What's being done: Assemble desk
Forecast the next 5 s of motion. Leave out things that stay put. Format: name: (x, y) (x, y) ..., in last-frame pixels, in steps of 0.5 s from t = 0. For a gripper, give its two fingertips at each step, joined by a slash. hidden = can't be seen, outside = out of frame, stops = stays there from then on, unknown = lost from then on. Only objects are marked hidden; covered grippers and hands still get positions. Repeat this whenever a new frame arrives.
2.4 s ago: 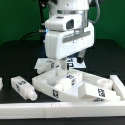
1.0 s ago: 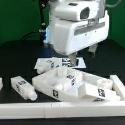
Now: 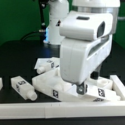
white table leg with tags: (99, 93) (99, 93) (98, 93) (101, 83) (100, 71) (97, 62) (96, 56) (95, 55) (94, 53) (92, 59) (91, 59)
gripper: (82, 90)/(92, 78) (83, 99)/(93, 86) (84, 100)/(92, 89) (84, 98)/(91, 88) (84, 66)/(90, 59) (85, 66)/(91, 59) (86, 55)/(91, 50) (84, 51)/(89, 46) (86, 51)/(90, 47) (84, 59)/(88, 55) (83, 58)/(86, 54)

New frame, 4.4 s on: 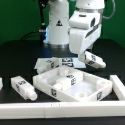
white table leg with tags: (92, 59) (92, 59) (88, 58) (92, 62) (97, 66) stops
gripper: (83, 59)/(88, 54) (83, 59)/(87, 54) (83, 58)/(85, 53) (86, 61)/(86, 55) (88, 68)/(88, 61) (87, 69)/(87, 60) (84, 65)/(85, 56) (72, 61)/(76, 52) (69, 60)/(75, 51) (50, 62)/(58, 53) (43, 63)/(53, 55)

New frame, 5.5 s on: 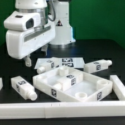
white table leg with tags: (24, 88) (24, 88) (24, 88) (24, 88) (25, 87) (26, 79) (22, 72) (16, 70) (22, 69) (25, 69) (25, 70)
gripper: (30, 65)/(42, 57) (13, 68)/(28, 62) (10, 70)/(25, 64) (8, 85)/(25, 78) (12, 85)/(24, 79) (12, 74)/(20, 73) (15, 68)/(23, 68) (7, 64)/(15, 64) (21, 63)/(28, 63) (23, 64)/(31, 63) (21, 61)/(37, 60)

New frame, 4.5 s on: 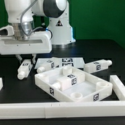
white table leg with tags: (69, 81) (69, 81) (69, 81) (69, 81) (69, 81) (69, 81) (70, 81) (71, 81) (70, 81) (71, 85) (74, 85)
white tabletop with corner sockets: (73, 84) (73, 84) (73, 84) (73, 84) (73, 84) (73, 84) (75, 84) (74, 85) (73, 86) (74, 88) (79, 88)
gripper: (23, 64)/(31, 63) (21, 61)/(37, 60) (36, 62)/(53, 63) (37, 62)/(54, 63) (54, 70)/(68, 75) (52, 72)/(66, 76) (57, 73)/(62, 75) (52, 74)/(54, 75) (47, 78)/(48, 78) (43, 84)/(45, 84) (43, 84)/(45, 84)

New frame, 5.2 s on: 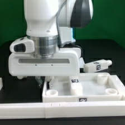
white table leg with tags: (76, 86) (79, 89) (79, 89) (79, 89) (79, 89) (79, 89) (79, 84) (78, 72) (76, 65) (73, 62) (71, 59)
white tabletop with corner sockets: (80, 88) (82, 90) stops
gripper: (44, 88)/(46, 88) (43, 92)/(46, 93) (42, 92)/(47, 93) (37, 81)/(58, 81) (61, 83)/(84, 82) (67, 94)/(89, 92) (73, 94)/(82, 94) (72, 75)/(81, 74) (72, 71)/(81, 70) (71, 60)/(79, 60) (67, 63)/(75, 63)

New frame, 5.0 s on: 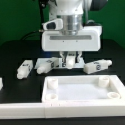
white table leg with tags: (71, 59) (68, 65) (68, 66) stops
gripper: (67, 63)/(75, 63) (64, 68)/(72, 68) (61, 68)/(75, 69) (72, 58)/(90, 59) (75, 59)/(92, 60) (81, 59)/(95, 62) (85, 59)/(96, 63) (83, 62)/(95, 64) (83, 64)/(95, 67) (85, 64)/(96, 68) (89, 65)/(95, 67)

